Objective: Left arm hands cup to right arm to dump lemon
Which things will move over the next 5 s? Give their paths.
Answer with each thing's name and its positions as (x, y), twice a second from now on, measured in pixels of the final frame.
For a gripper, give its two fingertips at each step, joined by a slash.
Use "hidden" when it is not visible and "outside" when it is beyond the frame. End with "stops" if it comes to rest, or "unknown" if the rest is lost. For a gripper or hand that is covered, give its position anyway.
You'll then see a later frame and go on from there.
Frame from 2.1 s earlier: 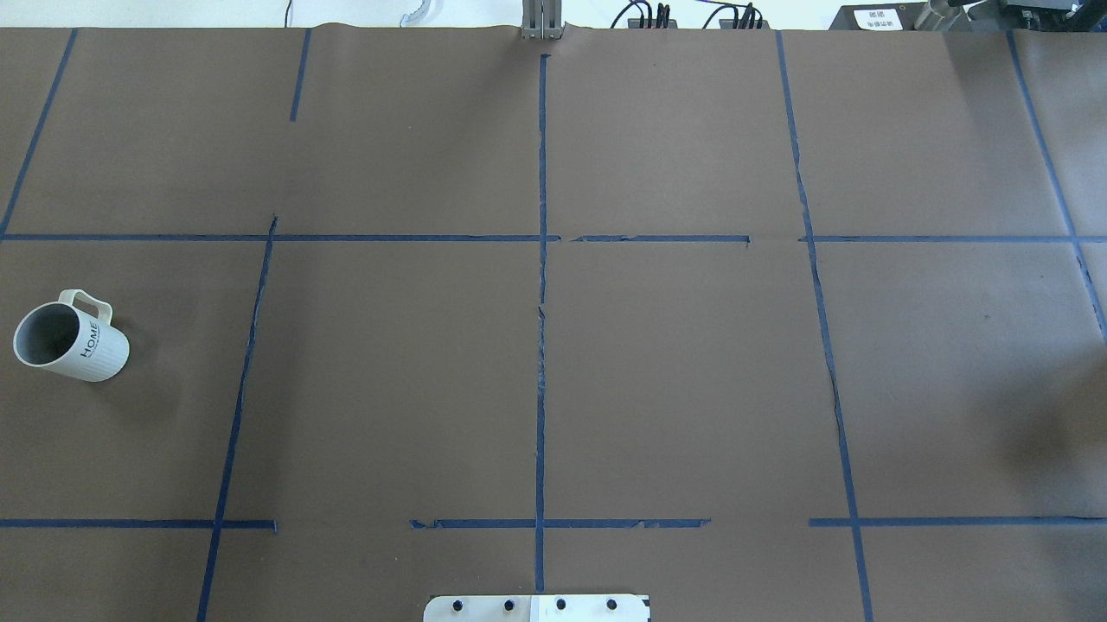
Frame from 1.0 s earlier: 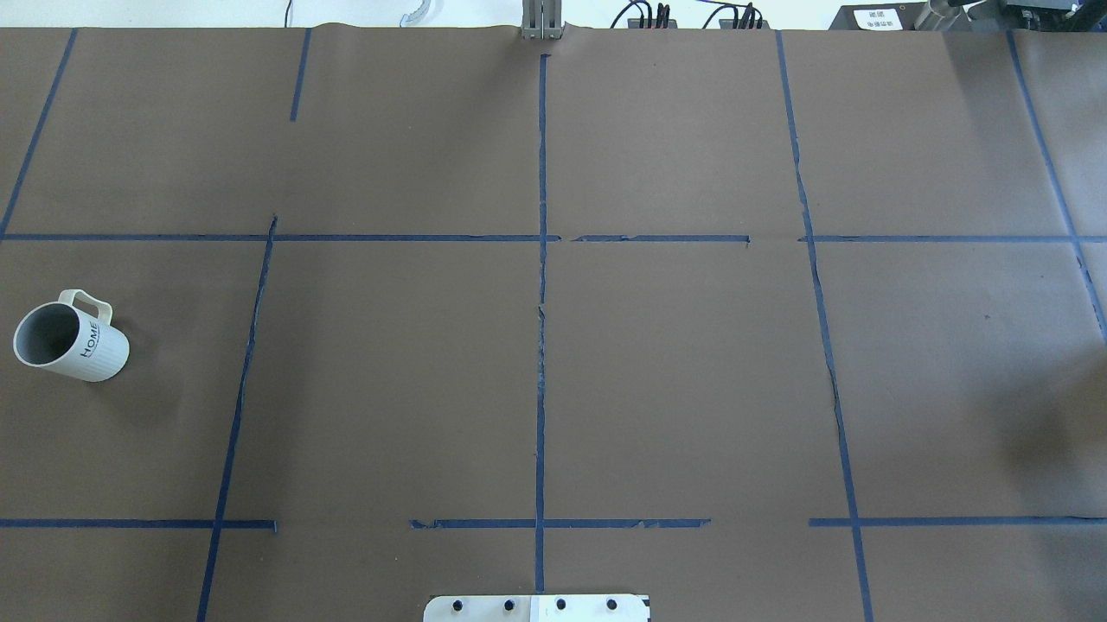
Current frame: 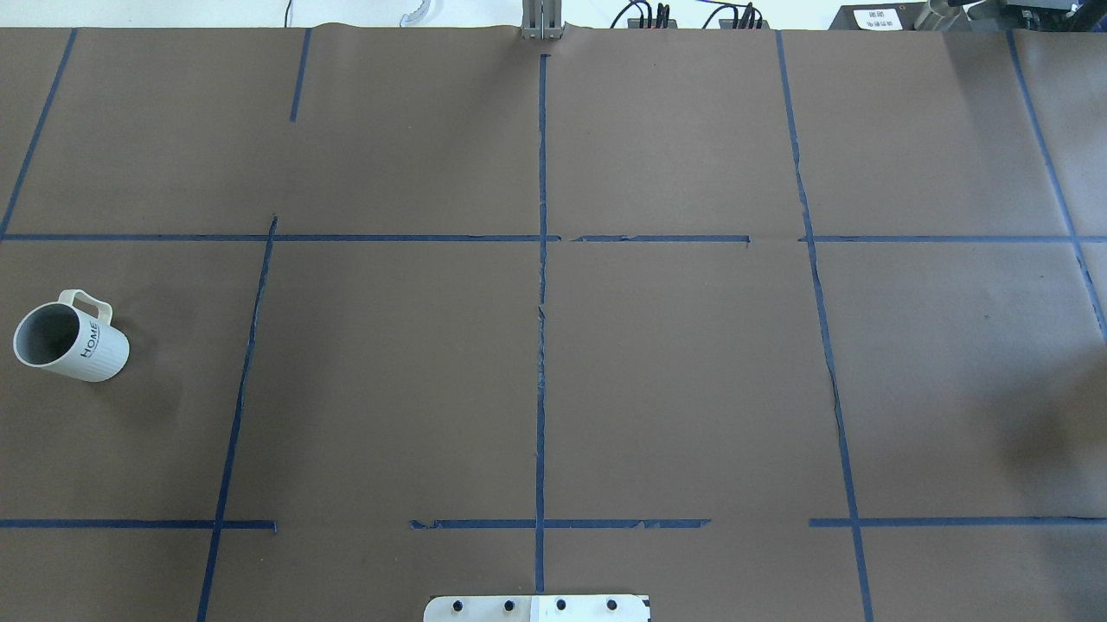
white mug: (73, 340) (73, 340) (73, 340) (73, 340) (136, 317) (245, 276) (353, 236) (431, 201) (468, 194) (515, 218) (543, 242)
robot's left gripper: outside outside outside/(54, 314) outside/(44, 338) (31, 341)/(50, 341) (182, 284)/(185, 283) (332, 250)/(335, 249) (395, 211)/(398, 209) (426, 201)/(429, 200) (479, 229)/(482, 227) (507, 248)/(511, 247)
robot's right gripper: outside outside outside outside (1096, 336)/outside (951, 316)/(1017, 314) (771, 325)/(841, 330) (632, 338)/(703, 349) (593, 332)/(664, 351) (575, 336)/(654, 334) (574, 353)/(650, 333)

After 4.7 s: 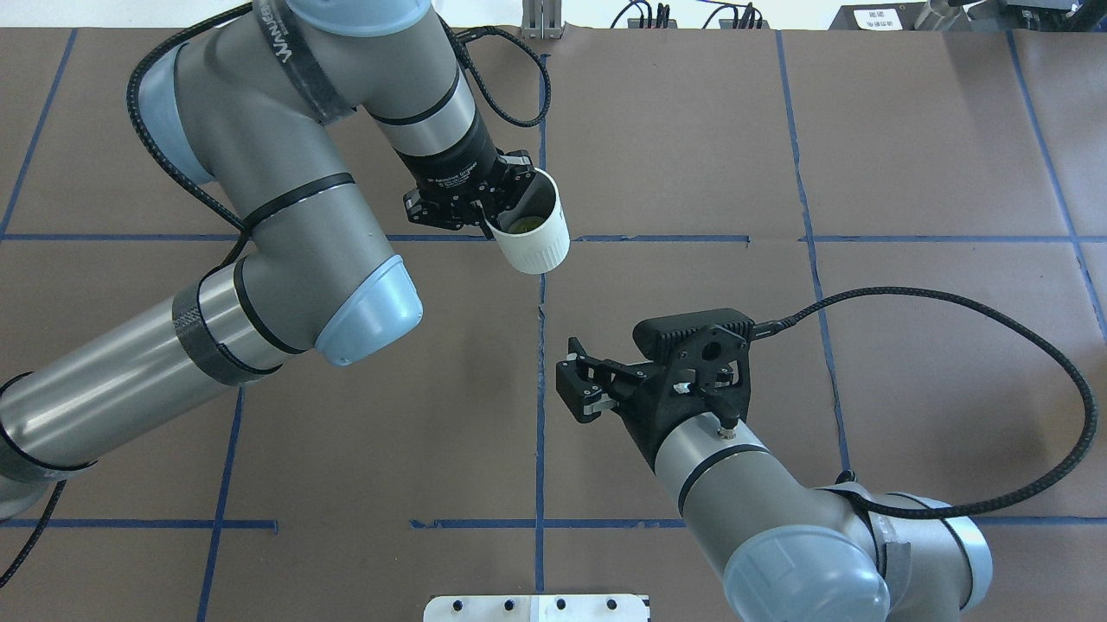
white mug: (529, 223) (552, 254) (575, 285) (591, 308) (599, 321) (607, 333) (613, 343) (613, 347) (653, 343) (774, 321) (895, 297)
yellow lemon: (531, 233) (554, 264) (577, 294) (593, 317) (601, 332) (609, 346) (614, 357) (615, 360) (653, 357) hidden hidden
robot's left gripper: (491, 233)/(494, 232) (519, 263)/(522, 262) (542, 300)/(545, 299) (558, 315)/(562, 314) (569, 340)/(573, 339) (574, 354)/(578, 353) (574, 354)/(583, 351) (548, 340)/(614, 318) (505, 273)/(589, 239) (469, 272)/(550, 238) (467, 278)/(548, 244)
robot's right gripper: (574, 345)/(652, 334) (576, 354)/(651, 331) (583, 352)/(659, 326) (580, 358)/(657, 332) (580, 363)/(655, 336) (580, 369)/(654, 342) (580, 374)/(647, 347) (581, 381)/(647, 353) (615, 373)/(684, 351) (748, 331)/(819, 330) (845, 308)/(899, 321)

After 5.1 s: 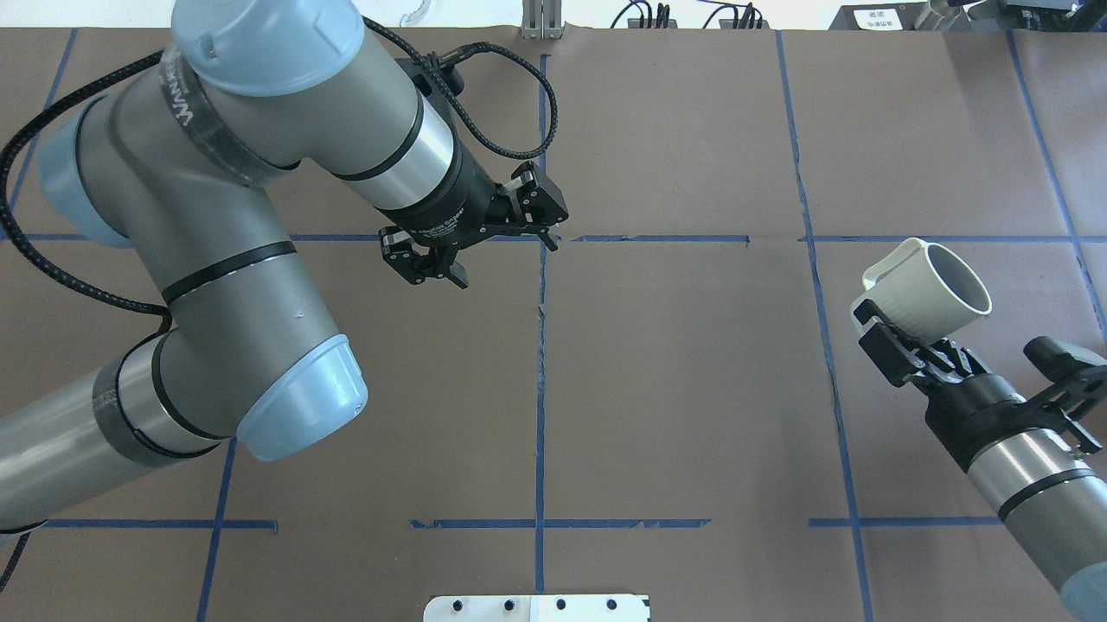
white mug: (924, 292) (1033, 287) hidden hidden hidden hidden hidden hidden (1100, 273) (1031, 244) (899, 231)
robot's right gripper: (865, 305)/(912, 319) (1006, 292)/(1029, 311) outside outside outside outside outside outside outside/(1102, 293) (993, 234)/(989, 263) (842, 235)/(874, 250)

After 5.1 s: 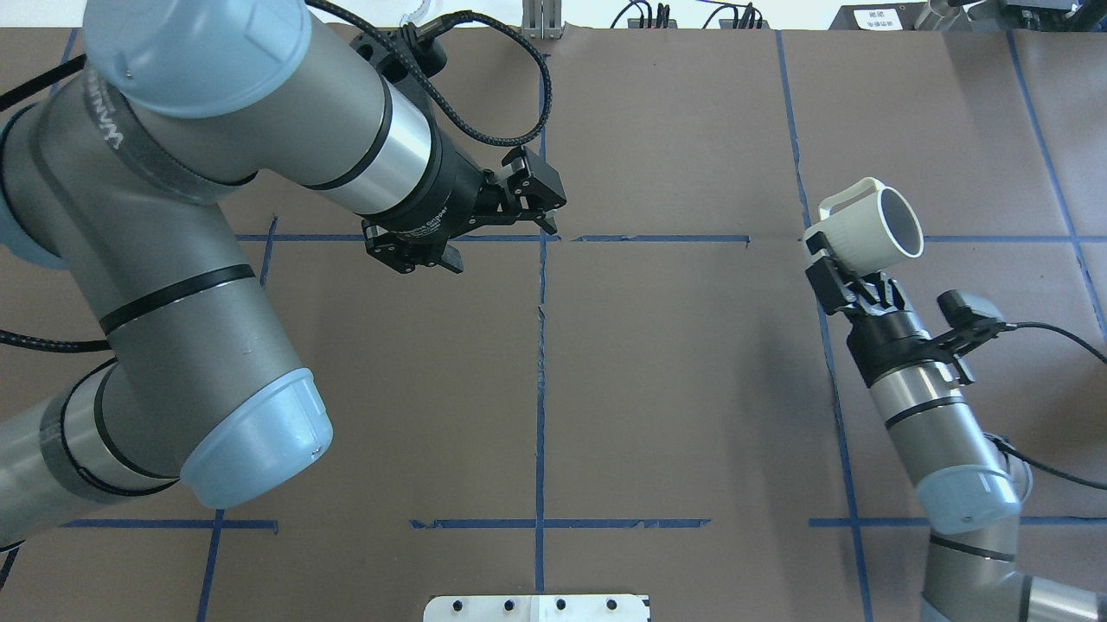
white mug: (867, 228) (766, 266) (686, 293) (647, 307) (639, 319) (637, 327) (638, 330) (640, 329) (642, 311) (604, 255) (492, 223)
robot's left gripper: (463, 262)/(547, 226) (475, 263)/(558, 230) (528, 249)/(612, 217) (569, 300)/(652, 274) (572, 316)/(651, 294) (571, 323)/(643, 302) (582, 324)/(629, 311) (598, 322)/(608, 319) (601, 316)/(606, 314) (577, 236)/(582, 234) (446, 208)/(451, 207)
robot's right gripper: (806, 237)/(845, 250) (699, 274)/(755, 278) (636, 305)/(699, 298) (605, 317)/(668, 305) (604, 321)/(669, 309) (603, 332)/(668, 321) (601, 336)/(666, 325) (600, 336)/(667, 322) (609, 348)/(680, 330) (605, 349)/(675, 329) (620, 294)/(691, 273)

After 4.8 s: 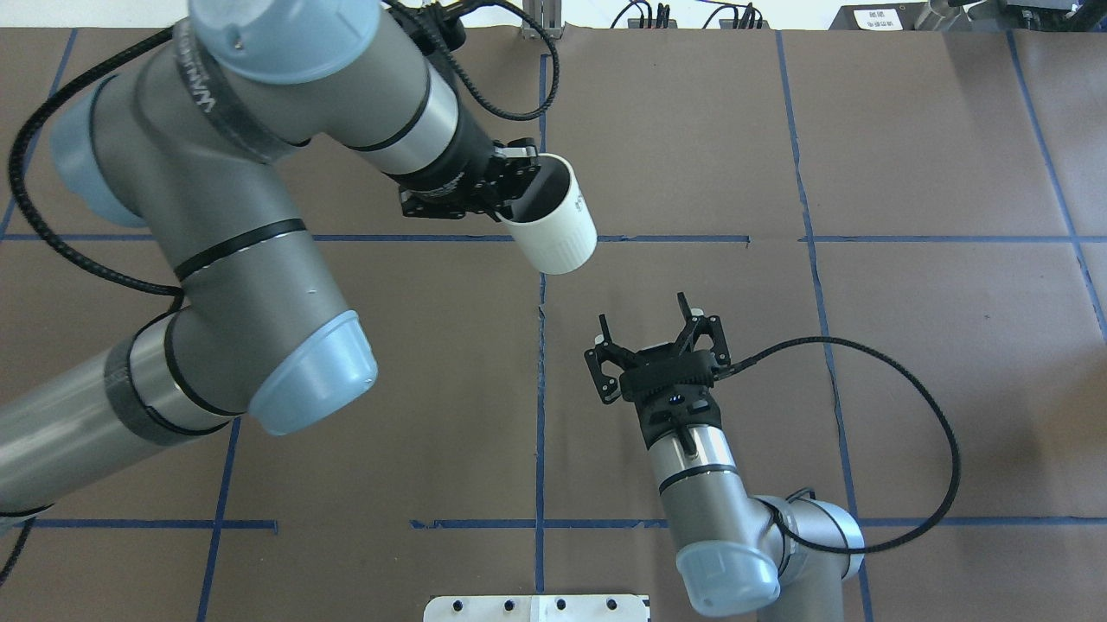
white mug: (550, 214) (376, 241) (202, 267) (96, 279) (82, 288) (77, 300) stops
robot's left gripper: (501, 213)/(505, 211) (307, 190)/(311, 190) (116, 236)/(119, 236) (47, 269)/(50, 269) (30, 280)/(33, 280) (12, 289)/(32, 289) outside/(35, 274) outside outside outside outside
robot's right gripper: (605, 317)/(676, 297) (693, 247)/(762, 225) (855, 174)/(922, 159) (1026, 148)/(1096, 136) (1102, 234)/outside outside outside outside outside outside outside

